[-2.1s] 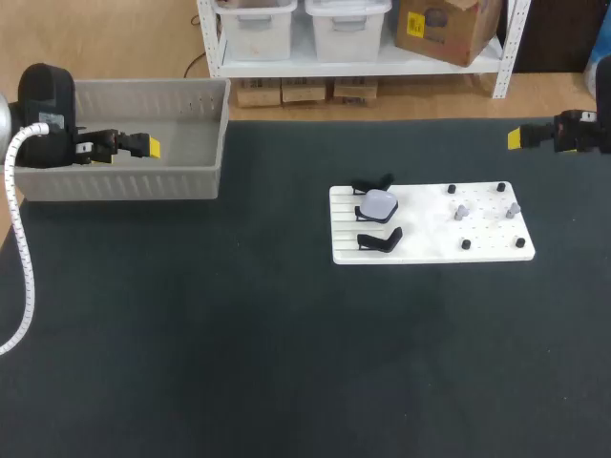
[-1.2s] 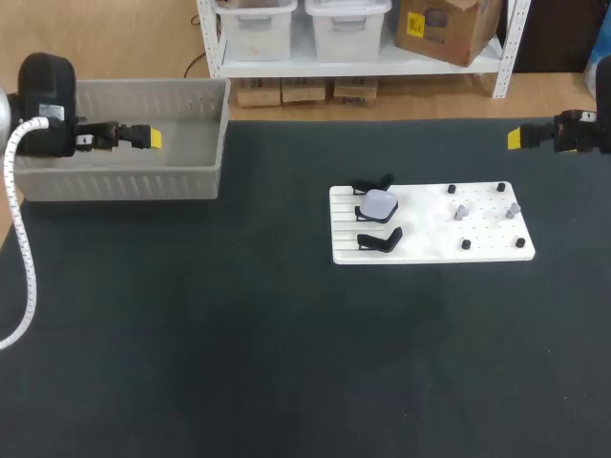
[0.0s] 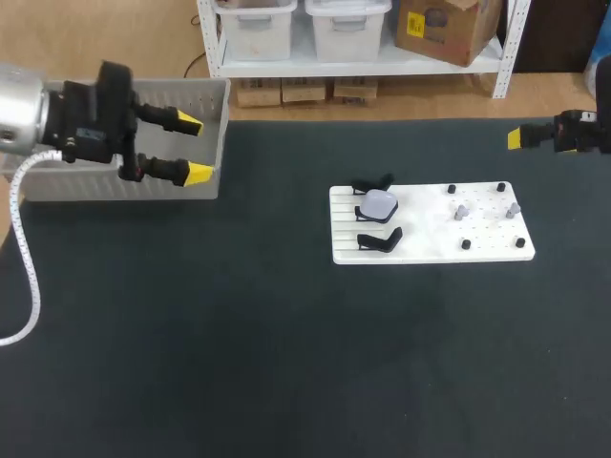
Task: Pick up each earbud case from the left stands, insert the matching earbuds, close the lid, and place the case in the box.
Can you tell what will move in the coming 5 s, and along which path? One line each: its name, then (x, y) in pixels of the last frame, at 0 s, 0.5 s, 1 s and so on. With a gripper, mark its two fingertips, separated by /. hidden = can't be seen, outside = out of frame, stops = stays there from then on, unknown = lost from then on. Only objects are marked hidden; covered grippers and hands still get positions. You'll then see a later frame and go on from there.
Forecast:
robot's left gripper: (199, 131)/(208, 172) (217, 136)/(221, 176) (230, 139)/(234, 182) (287, 162)/(288, 204) (317, 180)/(319, 221) (335, 179)/(337, 214) (348, 193)/(349, 211) (353, 199)/(355, 217) (360, 198)/(361, 216) (366, 198)/(367, 217) (373, 197)/(374, 216)

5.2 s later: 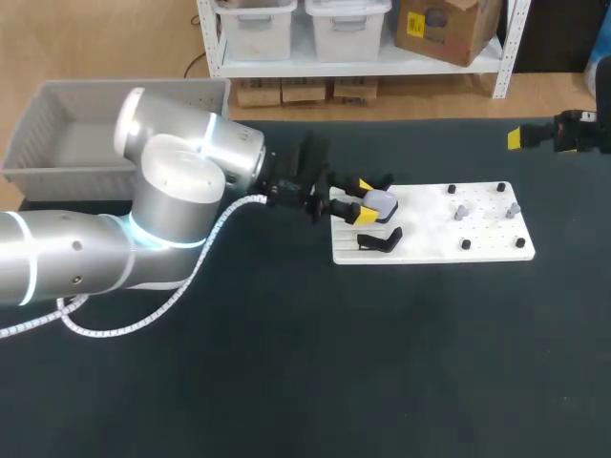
lavender earbud case: (379, 204) (379, 193) (363, 173) (373, 177) (379, 179) stops
robot's left gripper: (375, 198)/(376, 216) (377, 192)/(377, 202) (365, 173)/(365, 183) (376, 176)/(376, 188) (382, 179)/(383, 191) stops
robot's right gripper: (511, 143)/(555, 146) (511, 143)/(555, 146) (511, 143)/(555, 146) (511, 143)/(555, 146) (511, 143)/(555, 146) (498, 148)/(540, 144) (464, 183)/(504, 166) (409, 201)/(452, 182) (386, 202)/(429, 189) (384, 197)/(427, 188) (386, 191)/(429, 185)

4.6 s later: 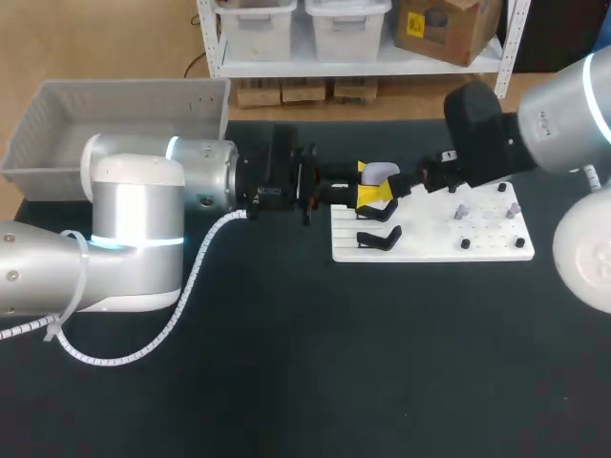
robot's right gripper: (385, 195)/(427, 188) (387, 188)/(430, 183) (394, 165)/(437, 160) (438, 185)/(484, 167) (477, 200)/(529, 175) (483, 208)/(534, 185) (480, 209)/(532, 187) (469, 214)/(520, 193) (495, 215)/(532, 200) (504, 216)/(529, 205) (506, 216)/(527, 206)

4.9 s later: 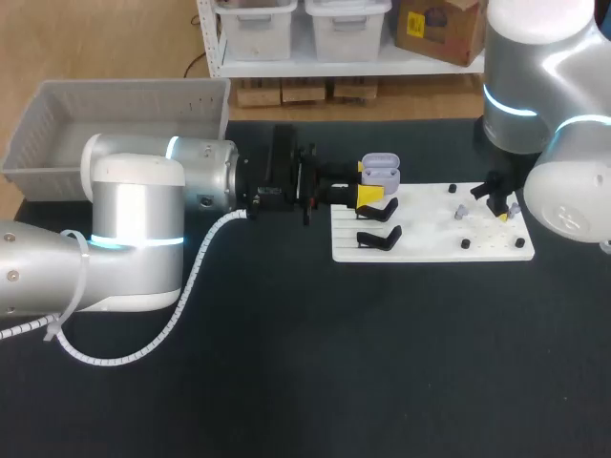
lavender earbud case: (380, 175) (380, 175) (380, 175) (380, 175) (380, 175) (380, 175) (390, 184) (400, 184) stops
lavender earbud: (514, 209) (515, 209) (516, 208) (516, 205) (515, 198) (511, 192) (476, 193) (475, 183) (454, 181) (435, 178) (423, 173)
robot's left gripper: (382, 178)/(382, 190) (382, 178)/(382, 190) (382, 178)/(382, 190) (382, 178)/(382, 190) (382, 178)/(382, 190) (382, 178)/(382, 190) (391, 187)/(391, 200) (401, 188)/(401, 201) stops
robot's right gripper: (505, 217)/(528, 206) (510, 215)/(527, 208) (511, 215)/(526, 208) (512, 211)/(521, 206) (510, 201)/(521, 198) (506, 197)/(517, 194) (475, 197)/(487, 195) (472, 187)/(485, 187) (470, 189)/(483, 189) (431, 181)/(442, 183) (425, 175)/(437, 177)

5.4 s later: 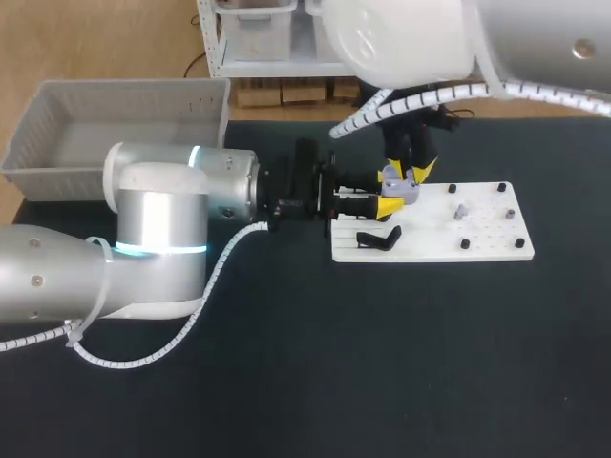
lavender earbud case: (400, 184) (400, 184) (400, 184) (400, 184) (400, 184) (396, 188) (391, 193) stops
lavender earbud: (411, 177) (407, 176) (404, 176) (406, 178) (408, 183) (405, 189) (399, 194) stops
robot's left gripper: (401, 188)/(402, 201) (401, 188)/(402, 201) (401, 188)/(402, 201) (402, 188)/(402, 201) (401, 188)/(402, 201) (400, 190)/(400, 203) (389, 198)/(389, 211) stops
robot's right gripper: (411, 179)/(422, 182) (403, 178)/(412, 181) (404, 179)/(413, 183) (408, 179)/(417, 183) (392, 178)/(419, 187) (438, 187)/(472, 198) (466, 180)/(517, 204) (468, 186)/(516, 208) (451, 194)/(486, 208) (443, 191)/(489, 211) (444, 189)/(497, 214)

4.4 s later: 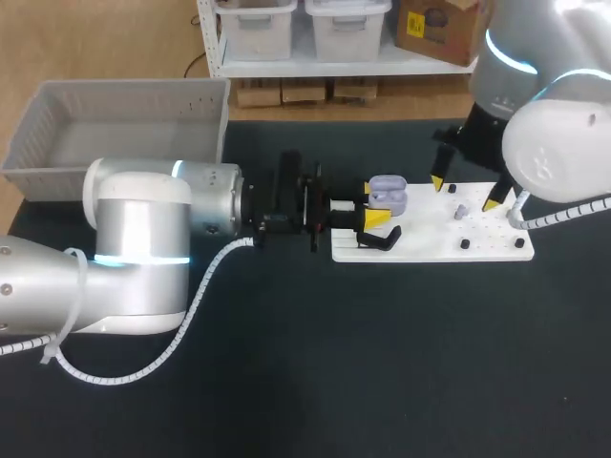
lavender earbud: (462, 211) (462, 211) (462, 211) (462, 211) (462, 211) (462, 211) (462, 211) (462, 210) (473, 200) (495, 176) (504, 160)
robot's right gripper: (443, 191)/(484, 208) (444, 189)/(497, 214) (445, 193)/(499, 215) (442, 201)/(494, 219) (454, 206)/(483, 215) (456, 210)/(478, 216) (455, 211)/(474, 217) (458, 213)/(468, 216) (464, 203)/(475, 206) (491, 178)/(503, 181) (498, 161)/(510, 163)

